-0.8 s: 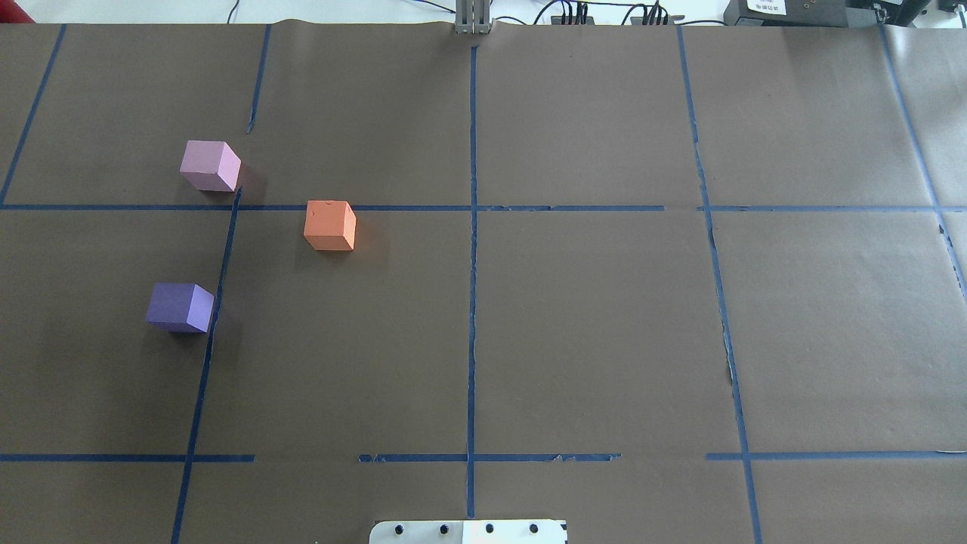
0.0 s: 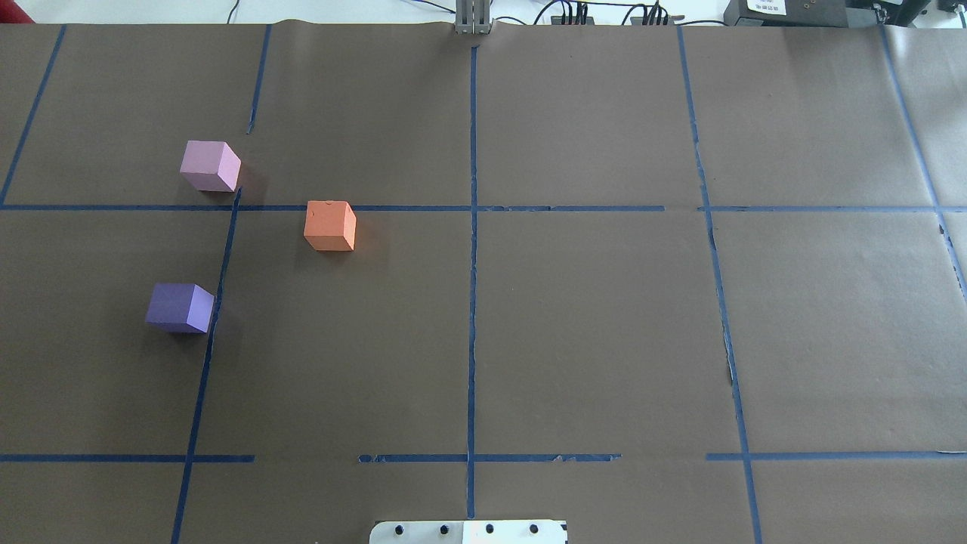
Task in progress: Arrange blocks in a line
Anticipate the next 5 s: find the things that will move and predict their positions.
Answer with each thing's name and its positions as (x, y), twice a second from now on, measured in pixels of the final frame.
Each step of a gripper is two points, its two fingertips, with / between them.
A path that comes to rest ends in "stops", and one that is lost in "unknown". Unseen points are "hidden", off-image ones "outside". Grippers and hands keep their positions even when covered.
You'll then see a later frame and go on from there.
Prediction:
orange block: (329, 225) (329, 225) (329, 225) (329, 225) (329, 225) (329, 225) (329, 225) (295, 219) (247, 211) (187, 212) (183, 217)
robot's left gripper: outside (118, 171)/(172, 181) (248, 190)/(299, 196) (278, 192)/(331, 192) (296, 211)/(349, 209) (302, 231)/(354, 229) (300, 234)/(350, 233) (304, 228)/(338, 228) (234, 216)/(268, 218) (173, 215)/(208, 220) (168, 220)/(203, 224)

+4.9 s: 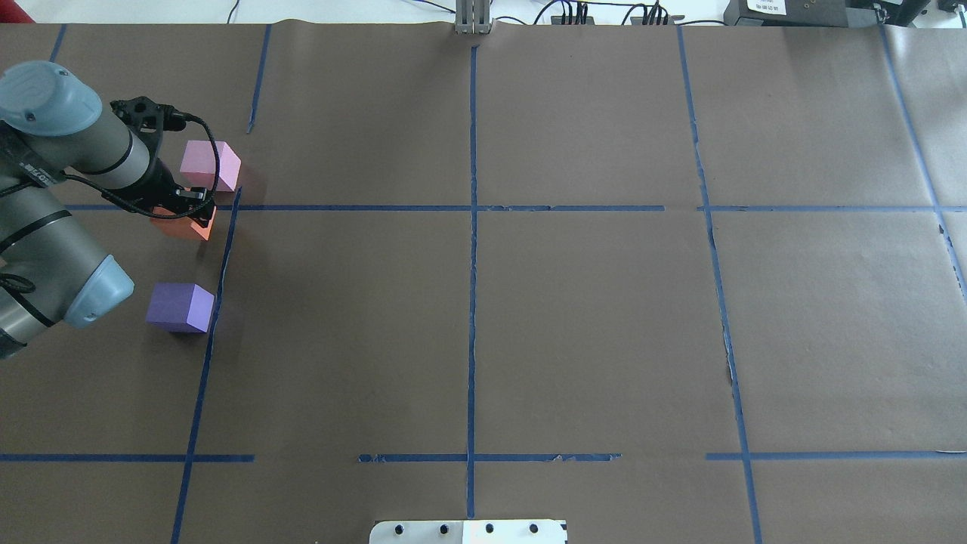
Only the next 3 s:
robot's left gripper: (168, 220)/(203, 223) (168, 225)/(203, 229) (160, 225)/(212, 231) (135, 194)/(192, 198) outside/(56, 158) outside outside

